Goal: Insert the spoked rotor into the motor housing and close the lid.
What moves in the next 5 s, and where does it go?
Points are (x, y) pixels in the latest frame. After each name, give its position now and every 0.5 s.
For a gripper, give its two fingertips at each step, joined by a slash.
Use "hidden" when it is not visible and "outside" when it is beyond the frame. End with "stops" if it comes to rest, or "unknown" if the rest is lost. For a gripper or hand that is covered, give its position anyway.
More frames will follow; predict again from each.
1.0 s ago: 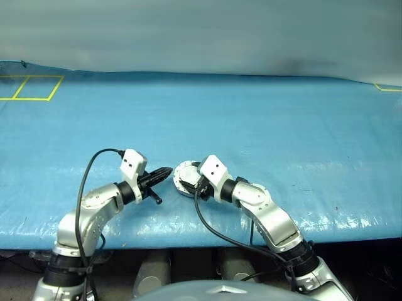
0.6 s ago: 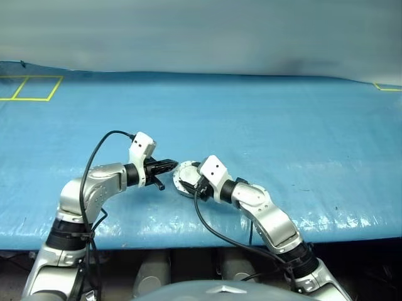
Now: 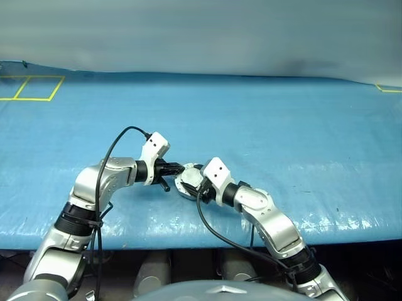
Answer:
left gripper: (184, 167)/(182, 170) (185, 170)/(183, 173) (185, 171)/(183, 174) (185, 171)/(183, 174) (185, 171)/(183, 174) (185, 171)/(183, 174) (183, 171)/(182, 174) (182, 171)/(180, 174) (184, 172)/(182, 174) (183, 172)/(181, 174) (176, 168)/(174, 172)
right gripper: (181, 182)/(194, 166) (187, 186)/(202, 169) (208, 195)/(223, 183) (202, 181)/(207, 186) (198, 180)/(204, 190) (202, 178)/(206, 193) (199, 189)/(203, 197) (200, 187)/(203, 196) (198, 181)/(203, 196) (201, 182)/(205, 193) (204, 179)/(207, 189)

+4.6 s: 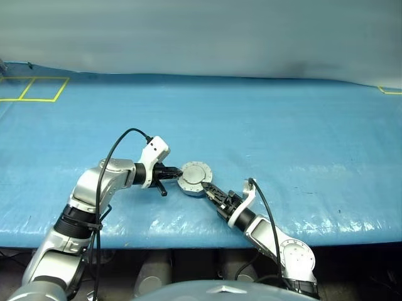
round silver lid: (195, 176) (197, 172) (198, 158) (190, 144) (176, 152) (165, 153) (156, 139) (147, 124) (146, 118) (143, 123) (146, 126)
silver motor housing: (195, 180) (197, 176) (198, 162) (190, 146) (177, 154) (165, 156) (157, 141) (148, 127) (147, 121) (144, 126) (146, 130)
left gripper: (183, 172)/(181, 174) (175, 168)/(172, 171) (167, 160)/(165, 164) (166, 150)/(166, 159) (170, 148)/(170, 162) (168, 143)/(166, 157) (160, 129)/(158, 142) (151, 116)/(150, 127) (152, 111)/(149, 123) (151, 136)/(141, 145) (153, 172)/(131, 169)
right gripper: (201, 182)/(205, 193) (205, 178)/(208, 188) (205, 164)/(208, 174) (197, 149)/(201, 159) (185, 157)/(189, 167) (180, 168)/(187, 174) (187, 178)/(199, 175) (193, 188)/(212, 176) (194, 193)/(216, 178) (193, 196)/(213, 181) (199, 190)/(220, 178)

